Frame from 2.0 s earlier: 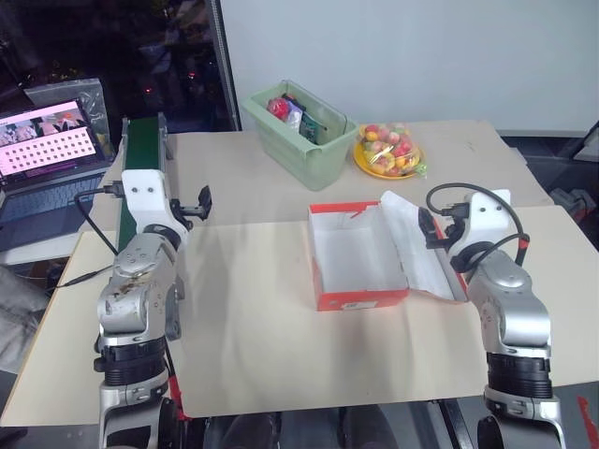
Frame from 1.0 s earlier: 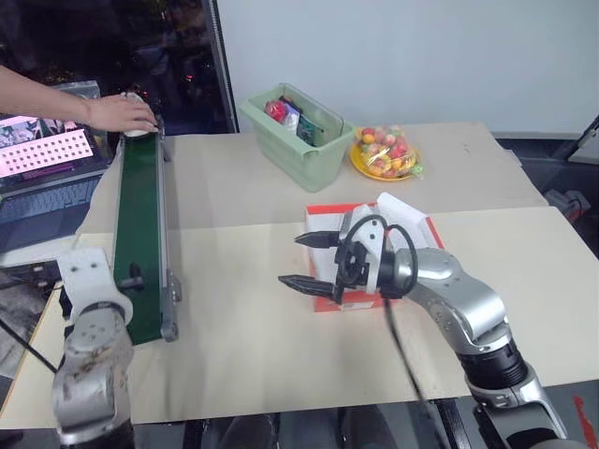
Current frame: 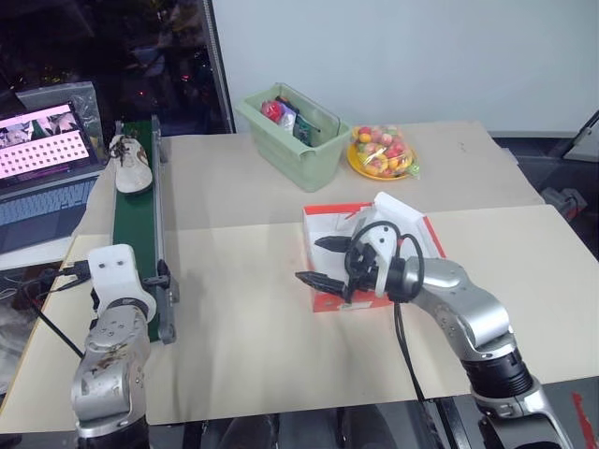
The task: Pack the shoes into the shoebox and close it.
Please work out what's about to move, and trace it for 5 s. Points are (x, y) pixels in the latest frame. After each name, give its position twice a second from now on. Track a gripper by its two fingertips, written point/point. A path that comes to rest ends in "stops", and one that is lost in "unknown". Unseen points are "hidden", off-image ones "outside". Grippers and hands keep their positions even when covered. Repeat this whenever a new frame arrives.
white child's shoe with brown laces: (131, 166) (128, 193) (126, 227) (124, 254) (130, 255) (144, 245) (201, 224) (258, 202) (269, 195) (269, 191) (307, 183)
left gripper: (97, 263)/(162, 260) (100, 259)/(166, 256) (98, 261)/(163, 259) (98, 266)/(161, 265) (108, 266)/(141, 266) (124, 256)/(155, 255) (181, 239)/(204, 238) (238, 221)/(254, 221) (250, 216)/(265, 216) (251, 213)/(266, 212) (254, 226)/(269, 233)
right gripper: (295, 274)/(314, 242) (295, 271)/(314, 240) (297, 268)/(317, 239) (298, 266)/(319, 236) (303, 259)/(326, 230) (305, 248)/(327, 223) (293, 227)/(308, 218) (281, 205)/(290, 212) (274, 199)/(281, 208) (276, 194)/(282, 202) (315, 185)/(320, 192)

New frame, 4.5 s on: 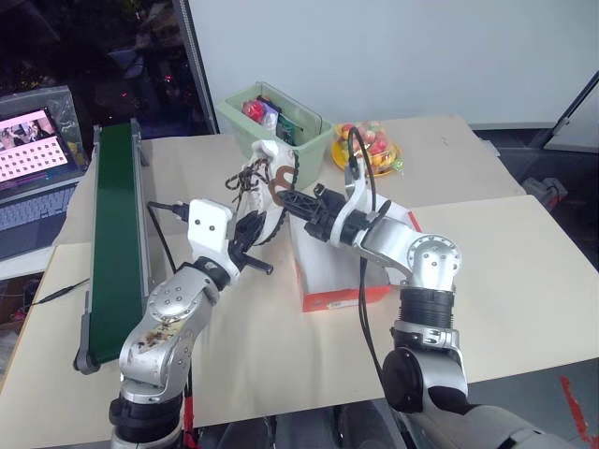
white child's shoe with brown laces: (269, 191) (307, 183) (345, 176) (342, 224) (361, 242) (356, 251) stops
white child's shoe with brown laces: hidden hidden hidden hidden hidden hidden hidden hidden hidden (104, 136) (105, 158)
left gripper: (251, 213)/(266, 212) (254, 226)/(269, 233) (257, 239)/(272, 254) (286, 248)/(297, 267) (288, 250)/(301, 269) (289, 249)/(301, 269) (287, 243)/(299, 263) (138, 193)/(197, 195) (52, 215)/(119, 210) (57, 224)/(124, 219) (63, 235)/(127, 227)
right gripper: (276, 194)/(282, 202) (315, 185)/(320, 192) (355, 176)/(358, 182) (351, 214)/(356, 218) (368, 235)/(371, 238) (353, 243)/(357, 247) (321, 210)/(327, 214) (307, 206)/(329, 186) (268, 279)/(285, 239) (274, 308)/(281, 263) (282, 325)/(285, 281)

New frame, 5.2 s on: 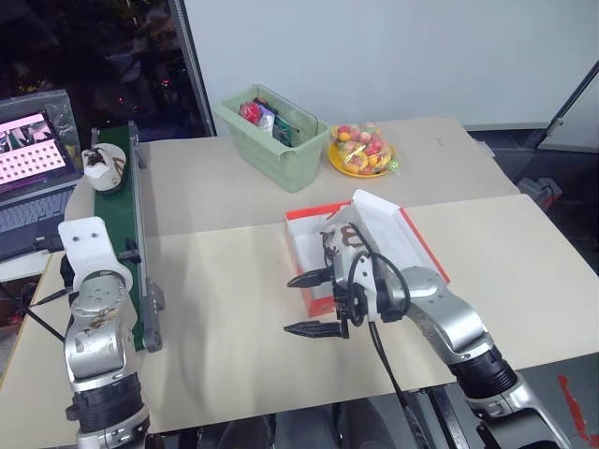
white child's shoe with brown laces: (105, 167) (106, 195) (107, 225) (104, 242) (161, 212) (266, 175) (286, 175) (289, 172) (308, 153) (336, 156) (332, 224)
left gripper: (65, 243)/(129, 238) (67, 253)/(131, 245) (74, 259)/(129, 252) (82, 254)/(122, 249) (143, 226)/(176, 222) (248, 198)/(275, 197) (273, 197)/(295, 201) (269, 192)/(303, 204) (250, 202)/(294, 226) (246, 225)/(280, 256) (261, 232)/(292, 267)
right gripper: (284, 328)/(286, 284) (279, 321)/(285, 279) (277, 312)/(285, 271) (273, 296)/(284, 258) (276, 239)/(288, 225) (282, 173)/(293, 196) (280, 173)/(290, 195) (284, 172)/(291, 187) (304, 154)/(309, 166) (330, 157)/(334, 166) (324, 220)/(329, 227)

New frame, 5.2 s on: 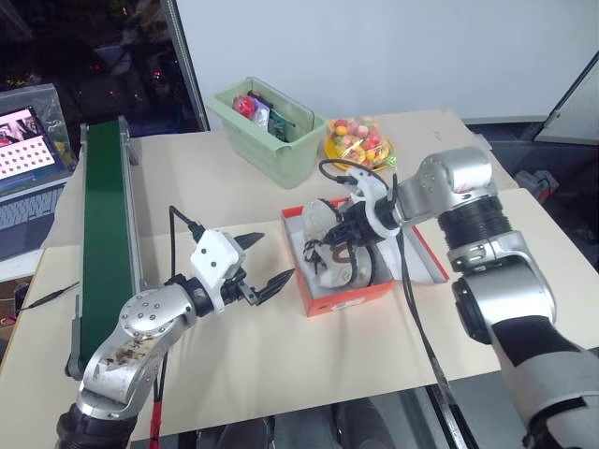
white child's shoe with brown laces: (329, 243) (324, 258) (325, 260) (324, 261) (324, 262) (325, 261) (323, 260) hidden hidden hidden hidden
red shoebox with hinged lid: (358, 253) (358, 251) (363, 251) (362, 252) (361, 253) (361, 252) (360, 248) (339, 250) (328, 251) stops
left gripper: (264, 234)/(294, 268) (265, 234)/(295, 268) (270, 234)/(300, 269) (277, 241)/(304, 278) (283, 242)/(308, 281) (283, 244)/(307, 284) (281, 246)/(302, 286) (256, 245)/(281, 283) (241, 248)/(269, 284) (239, 241)/(271, 272) (237, 235)/(272, 261)
right gripper: (322, 239)/(327, 246) (317, 255)/(322, 260) (319, 204)/(323, 208) (378, 286)/(381, 289) (404, 311)/(403, 321) (409, 293)/(411, 298) (416, 268)/(422, 266) (375, 245)/(379, 247) (340, 245)/(344, 249) (332, 243)/(341, 241) (325, 240)/(338, 234)

